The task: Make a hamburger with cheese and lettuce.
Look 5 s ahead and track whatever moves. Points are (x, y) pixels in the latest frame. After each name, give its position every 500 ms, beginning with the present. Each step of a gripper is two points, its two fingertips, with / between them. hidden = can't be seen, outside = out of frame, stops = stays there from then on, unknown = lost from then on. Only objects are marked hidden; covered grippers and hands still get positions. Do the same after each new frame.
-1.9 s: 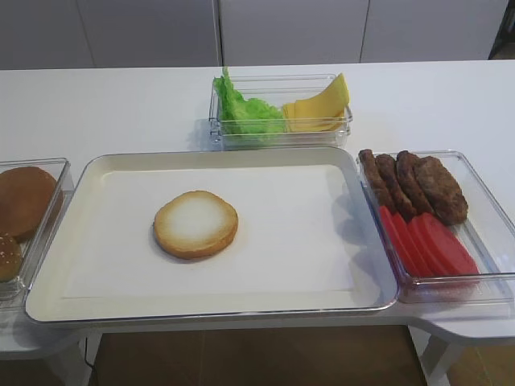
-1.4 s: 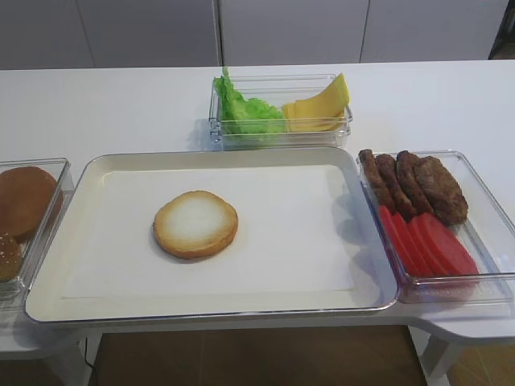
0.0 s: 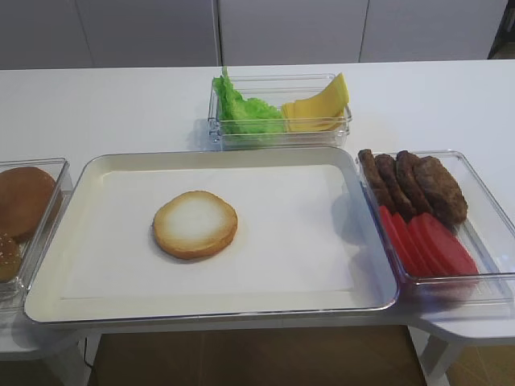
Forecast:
green lettuce leaf: (245, 109) (245, 109) (245, 109) (245, 109) (245, 109) (245, 109) (247, 106) (251, 90) (257, 67) (259, 57) (234, 144)
robot's right gripper: outside outside outside/(316, 6) (232, 42)/(259, 51) (223, 69)/(245, 78) (230, 75)/(237, 77) (230, 74)/(230, 74) (231, 41)/(231, 41) outside (257, 4)/(257, 4) (212, 122)/(212, 122)

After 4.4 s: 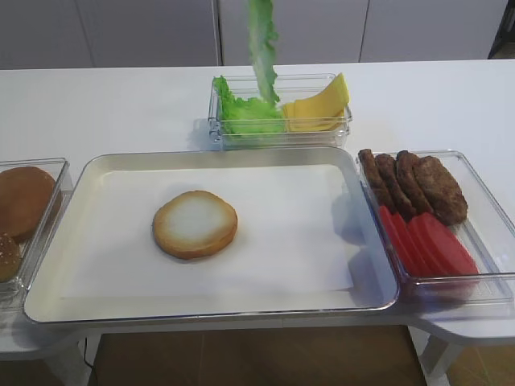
green lettuce leaf: (262, 47) (237, 133) (227, 179) (228, 192) (209, 209) (199, 219) (200, 211) (209, 192) (224, 181) (238, 172) (230, 198)
robot's right gripper: outside (213, 118)/(213, 118) (227, 130)/(227, 130) (215, 155)/(215, 155) (189, 170)/(189, 170) (169, 182)/(169, 182) (175, 171)/(176, 171) (208, 150)/(208, 150) (218, 143)/(218, 143) (232, 135)/(233, 135) (222, 156)/(222, 156)

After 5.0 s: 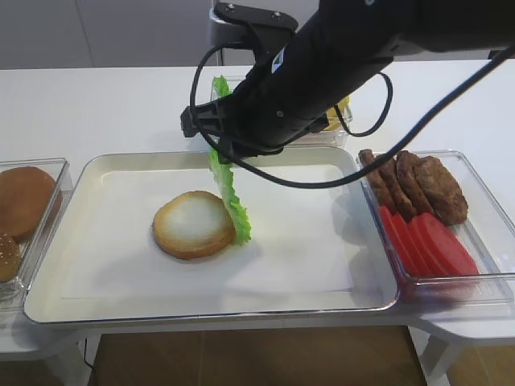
green lettuce leaf: (230, 198) (227, 205) (221, 209) (214, 211) (210, 214) (203, 216) (197, 218) stops
robot's right gripper: (222, 156)/(222, 156) (207, 167)/(208, 167) (185, 178)/(185, 178) (179, 178)/(179, 178) (174, 177)/(183, 179) (165, 175)/(200, 179) (252, 167)/(289, 162) (410, 103)/(448, 104) (489, 99)/outside outside outside

